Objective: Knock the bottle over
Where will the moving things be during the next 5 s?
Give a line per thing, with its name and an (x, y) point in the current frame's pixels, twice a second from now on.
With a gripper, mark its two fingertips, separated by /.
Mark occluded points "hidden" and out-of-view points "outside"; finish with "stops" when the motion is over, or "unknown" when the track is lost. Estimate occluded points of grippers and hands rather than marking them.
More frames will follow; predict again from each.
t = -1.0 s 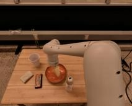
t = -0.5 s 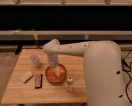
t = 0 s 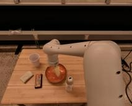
small clear bottle with white cap: (70, 84) (70, 84) (70, 84) (70, 84) (70, 84) (70, 84) (70, 84) (70, 84) (70, 84) (70, 82) (70, 79)
robot's right gripper: (57, 76)/(48, 67) (57, 76)/(48, 67) (57, 76)/(48, 67) (56, 71)/(47, 62) (57, 67)/(47, 58) (61, 75)/(51, 62) (65, 82)/(55, 67) (69, 88)/(60, 72) (71, 87)/(64, 72) (70, 83)/(64, 68) (70, 77)/(65, 63)

